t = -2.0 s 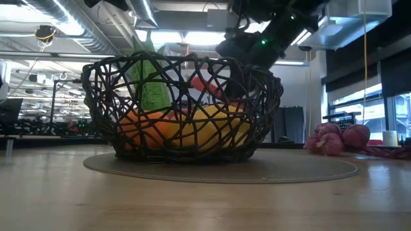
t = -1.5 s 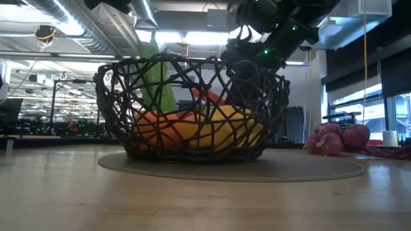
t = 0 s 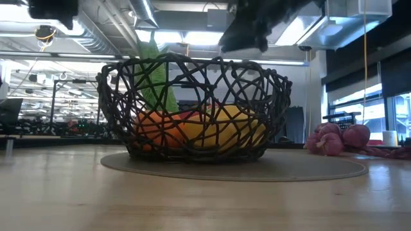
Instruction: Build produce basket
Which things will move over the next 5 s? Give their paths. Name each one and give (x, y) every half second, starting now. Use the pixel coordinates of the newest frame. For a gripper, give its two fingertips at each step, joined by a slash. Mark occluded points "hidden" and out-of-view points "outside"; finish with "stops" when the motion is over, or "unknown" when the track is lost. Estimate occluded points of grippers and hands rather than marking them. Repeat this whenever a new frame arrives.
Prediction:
robot's left gripper: (78, 27)/(80, 14) outside outside outside outside outside outside outside outside (51, 19)/(51, 19) (110, 25)/(110, 25)
robot's right gripper: (219, 44)/(223, 50) outside/(233, 7) outside outside outside outside outside outside outside outside outside

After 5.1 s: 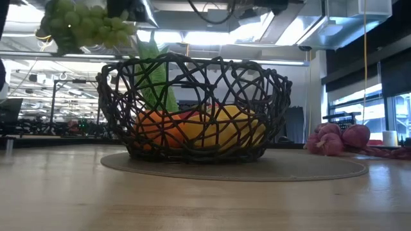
green grape bunch: (85, 26) (108, 42) (122, 67) (145, 82) (153, 96) (150, 102) stops
robot's left gripper: (115, 23)/(115, 23) (135, 38)/(135, 38) (145, 66)/(145, 66) (166, 81)/(166, 81) (172, 88)/(172, 87) (169, 97)/(169, 94) (164, 93)/(163, 90) (164, 89)/(163, 86) (170, 68)/(170, 65) (178, 28)/(180, 23) (179, 21)/(182, 16)
robot's right gripper: outside/(254, 3) outside outside/(270, 0) outside/(270, 1) outside/(270, 1) outside/(270, 1) outside/(271, 1) outside/(272, 2) (286, 3)/(281, 12) (379, 13)/(365, 27) outside

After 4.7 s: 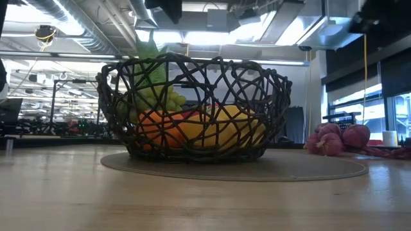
red grape bunch: hidden hidden hidden hidden (403, 157) (396, 151) (400, 104) (358, 43) (286, 28) (232, 50) (221, 79)
robot's right gripper: outside/(400, 29) outside outside outside outside outside outside (347, 24)/(347, 24) (271, 19)/(271, 19) (220, 35)/(220, 35) (210, 80)/(210, 80)

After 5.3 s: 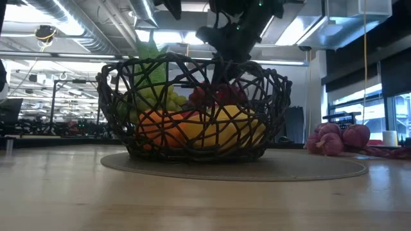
string of purple onions: (348, 141) (348, 141) (348, 141) (348, 141) (348, 141) (348, 141) (347, 141) (347, 141) (345, 141) (342, 142) (336, 136)
robot's right gripper: (213, 88)/(213, 88) (213, 88)/(215, 89) (210, 88)/(218, 92) (227, 67)/(235, 72) (307, 58)/(313, 59) (343, 83)/(350, 84) (387, 121)/(387, 120) (405, 142)/(402, 141) (370, 150)/(373, 149) (372, 160)/(375, 158) (369, 156)/(369, 156)

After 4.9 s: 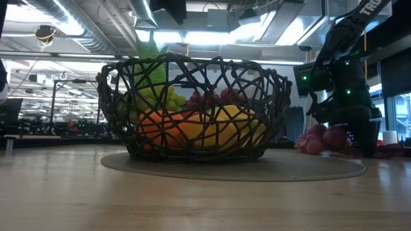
string of purple onions: (339, 142) (321, 112) (304, 82) (280, 56) (248, 36) (215, 17) (176, 19) (152, 19) (146, 20) (148, 24) (152, 26)
robot's left gripper: (183, 22)/(186, 18) (184, 22)/(186, 18) (184, 22)/(186, 18) (183, 22)/(185, 18) (184, 22)/(185, 18) (174, 1)/outside outside outside outside outside outside
robot's right gripper: (372, 159)/(372, 158) (351, 131)/(351, 131) (334, 81)/(334, 81) (304, 35)/(304, 35) outside outside outside outside outside outside outside

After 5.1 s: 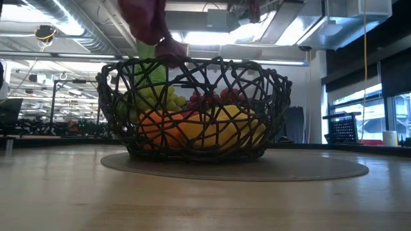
string of purple onions: (152, 27) (140, 19) (134, 15) (153, 23) (182, 33) (193, 35) (218, 46) (213, 43) (216, 38) (226, 30) (218, 30)
robot's right gripper: outside outside outside (261, 6)/(261, 6) outside outside outside outside outside stops

